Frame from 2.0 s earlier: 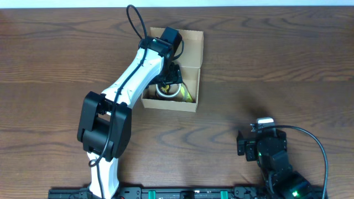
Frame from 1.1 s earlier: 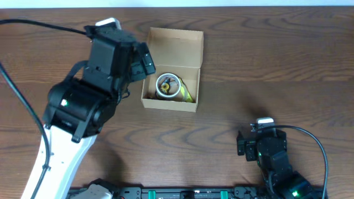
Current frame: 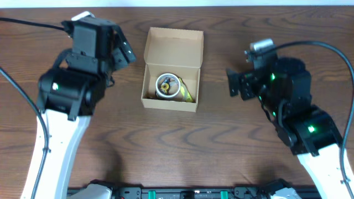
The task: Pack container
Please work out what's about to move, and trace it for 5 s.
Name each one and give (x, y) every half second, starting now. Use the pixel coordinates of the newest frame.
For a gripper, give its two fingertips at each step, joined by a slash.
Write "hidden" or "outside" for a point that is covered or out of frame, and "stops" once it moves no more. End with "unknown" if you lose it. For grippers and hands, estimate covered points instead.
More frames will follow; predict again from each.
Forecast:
cardboard box with hinged lid: (173, 70) (173, 70) (173, 70) (173, 70) (173, 70) (173, 70) (172, 69) (171, 69) (170, 69) (170, 76) (169, 85)
robot's left gripper: (91, 55)/(123, 41) (95, 40)/(102, 33) (119, 50)/(120, 50) (132, 55)/(133, 54) (142, 50)/(143, 50) (148, 57)/(148, 57) (154, 52)/(154, 52) (153, 43)/(153, 42) (149, 45)/(149, 45) (145, 49)/(145, 49) (140, 56)/(140, 55)
robot's right gripper: (227, 68)/(260, 57) (236, 40)/(238, 40) (231, 53)/(231, 53) (221, 62)/(221, 62) (218, 54)/(218, 54) (206, 53)/(206, 53) (203, 47)/(203, 47) (199, 37)/(199, 37) (192, 27)/(192, 27) (189, 32)/(189, 32) (186, 51)/(186, 51)

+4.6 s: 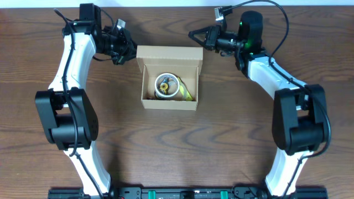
cardboard box with hinged lid: (170, 77) (169, 87) stops
robot's left gripper: (145, 52)/(146, 52) (138, 55)/(138, 55) (125, 60)/(125, 59) (112, 63)/(113, 63) (111, 63)/(112, 63) (108, 69)/(119, 64) (94, 79)/(121, 68) (78, 118)/(110, 107) (71, 165)/(106, 157) (54, 169)/(95, 164) (83, 136)/(114, 135)
robot's right gripper: (189, 36)/(189, 36) (183, 56)/(183, 56) (173, 78)/(173, 78) (170, 94)/(170, 94) (169, 94)/(169, 94) (182, 74)/(207, 64) (205, 77)/(231, 65) (241, 104)/(269, 91) stops

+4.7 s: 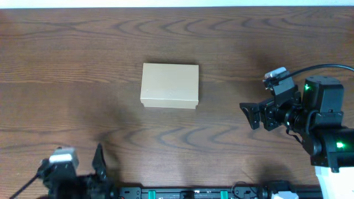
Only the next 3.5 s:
robot's left gripper: (63, 146)/(101, 143) (86, 139)/(116, 137) (91, 142)/(119, 141) stops
robot's right gripper: (241, 104)/(269, 91) (241, 104)/(269, 91) (241, 104)/(269, 91) (241, 104)/(269, 91) (249, 119)/(280, 105) (243, 132)/(271, 126) (242, 135)/(269, 132) (242, 135)/(269, 132)

